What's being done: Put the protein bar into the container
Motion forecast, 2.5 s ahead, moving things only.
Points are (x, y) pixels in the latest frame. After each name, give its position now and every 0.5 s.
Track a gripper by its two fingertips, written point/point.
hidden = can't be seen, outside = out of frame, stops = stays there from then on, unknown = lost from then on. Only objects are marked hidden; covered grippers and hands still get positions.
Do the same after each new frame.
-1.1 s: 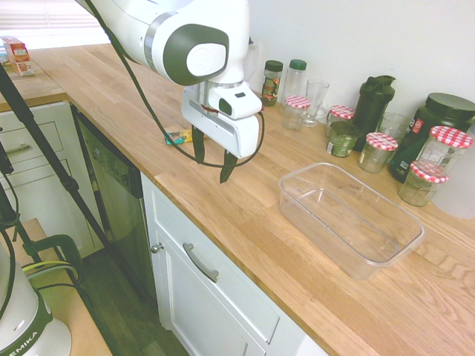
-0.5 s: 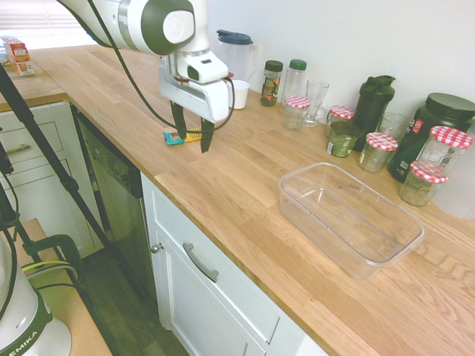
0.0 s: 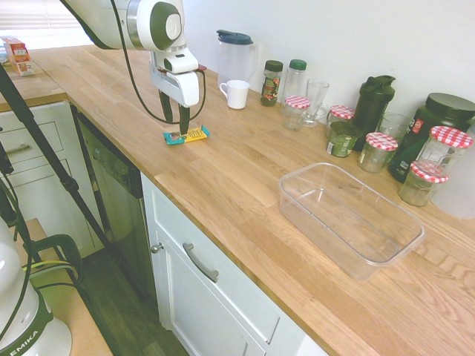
teal and yellow protein bar: (186, 136) (186, 136) (186, 136) (186, 136) (191, 130) (239, 111)
gripper: (184, 131)/(171, 120) (191, 136)/(179, 125) (196, 142)/(184, 130) (195, 140)/(185, 130) (194, 138)/(188, 132) (237, 96)/(232, 90)

